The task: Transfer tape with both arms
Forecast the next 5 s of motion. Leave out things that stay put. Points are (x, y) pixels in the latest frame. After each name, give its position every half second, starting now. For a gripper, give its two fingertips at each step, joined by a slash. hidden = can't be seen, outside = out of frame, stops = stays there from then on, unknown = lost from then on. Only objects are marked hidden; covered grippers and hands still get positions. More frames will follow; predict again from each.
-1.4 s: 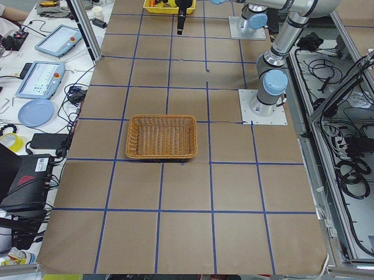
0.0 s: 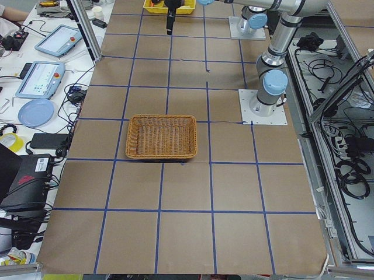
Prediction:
robot's right gripper: outside outside outside outside outside outside outside outside outside (166, 5)/(168, 2) (166, 7)/(166, 6)

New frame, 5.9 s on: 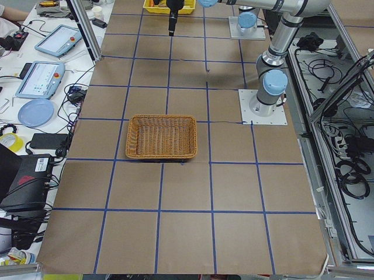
yellow tape roll: hidden (157, 32) (153, 42) (149, 53) (148, 56) (148, 56) (148, 56) (148, 56) (148, 56) (147, 58) (145, 64)
robot's left gripper: (171, 36)/(173, 25) (171, 37)/(173, 25) (171, 37)/(173, 25) (171, 37)/(173, 25) (170, 36)/(172, 25) (155, 37)/(157, 25) (143, 42)/(145, 31) (140, 55)/(143, 45) (144, 63)/(146, 53) (147, 64)/(149, 58) (145, 67)/(145, 65)
robot's right gripper: (157, 5)/(157, 3) (156, 34)/(156, 32) (151, 51)/(152, 50) (148, 56)/(149, 55) (147, 48)/(149, 44) (161, 18)/(164, 11) outside outside outside stops

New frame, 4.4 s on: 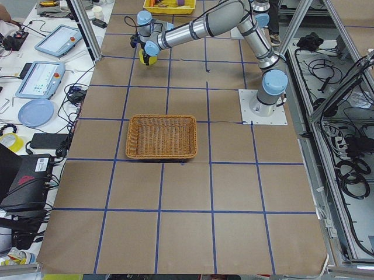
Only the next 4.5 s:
yellow tape roll: (148, 56) (145, 62) (146, 75) (151, 98) (156, 121) (159, 136) stops
robot's left gripper: (147, 66)/(149, 57) (146, 64)/(147, 61) (141, 79)/(142, 77) (146, 117)/(147, 114) (155, 145)/(156, 142) (155, 145)/(157, 141) (147, 131)/(153, 118) (145, 95)/(153, 82) (154, 67)/(159, 55) (165, 51)/(168, 39)

